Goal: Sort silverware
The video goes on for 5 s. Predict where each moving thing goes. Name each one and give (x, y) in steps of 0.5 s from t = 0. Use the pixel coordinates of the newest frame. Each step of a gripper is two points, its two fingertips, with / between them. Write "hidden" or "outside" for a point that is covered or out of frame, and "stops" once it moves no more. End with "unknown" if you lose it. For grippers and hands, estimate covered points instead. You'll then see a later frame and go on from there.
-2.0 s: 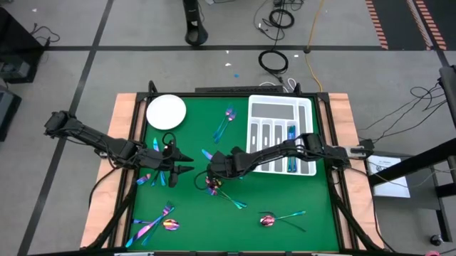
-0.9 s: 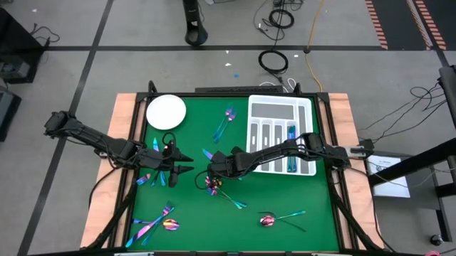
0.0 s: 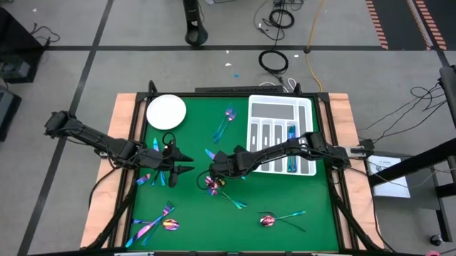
robot's left gripper: (193, 161)/(194, 168) (193, 161)/(194, 168) (194, 161)/(194, 168) (194, 160)/(194, 168) (194, 160)/(194, 168) (194, 160)/(194, 167) (194, 159)/(195, 167) (194, 159)/(195, 167) (194, 159)/(195, 167) (206, 155)/(207, 162) (215, 161)/(215, 168)
robot's right gripper: (226, 165)/(227, 164) (225, 168)/(229, 163) (229, 169)/(229, 168) (228, 167)/(228, 166) (227, 166)/(227, 165) (229, 170)/(232, 165) (232, 169)/(233, 169) (226, 170)/(226, 169) (227, 169)/(227, 169) (230, 173)/(230, 173) (243, 182)/(243, 182)

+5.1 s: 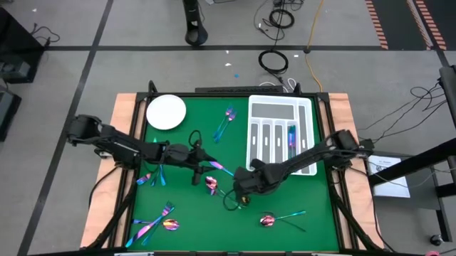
robot's left gripper: (217, 161)/(217, 169) (228, 165)/(228, 173) stops

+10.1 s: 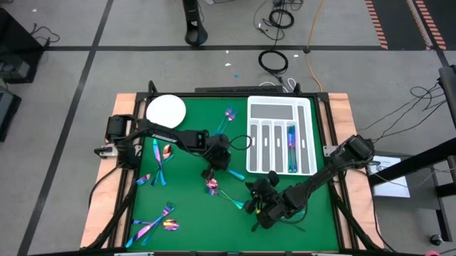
iridescent table knife: (224, 168) (226, 170) (224, 170) (223, 171) (222, 170) (223, 168) (228, 164) (252, 154) (277, 144) (287, 142) (289, 145)
robot's left gripper: (226, 167)/(224, 169) (226, 169)/(225, 171) (225, 173)/(224, 176) (230, 177)/(228, 179) (233, 176)/(232, 178) (235, 172)/(234, 174) (235, 168)/(233, 171) (220, 161)/(218, 166) (200, 157)/(199, 163) stops
robot's right gripper: (245, 182)/(245, 182) (243, 185)/(245, 183) (239, 180)/(243, 174) (237, 183)/(240, 177) (236, 180)/(240, 174) (237, 178)/(239, 174) (240, 172)/(240, 172) (265, 157)/(265, 157) (281, 150)/(281, 150) (292, 148)/(292, 148) (293, 152)/(293, 152)

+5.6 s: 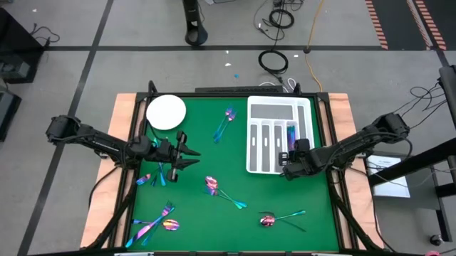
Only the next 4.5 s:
robot's left gripper: (200, 155)/(199, 161) (202, 153)/(201, 158) (198, 162)/(199, 167) (181, 175)/(182, 179) (159, 160)/(163, 163) (154, 160)/(158, 160) (156, 159)/(161, 160) (157, 163)/(161, 164) (157, 165)/(162, 167) (153, 166)/(161, 169)
robot's right gripper: (291, 153)/(293, 152) (277, 146)/(279, 145) (255, 140)/(257, 137) (248, 148)/(249, 145) (243, 161)/(244, 157) stops

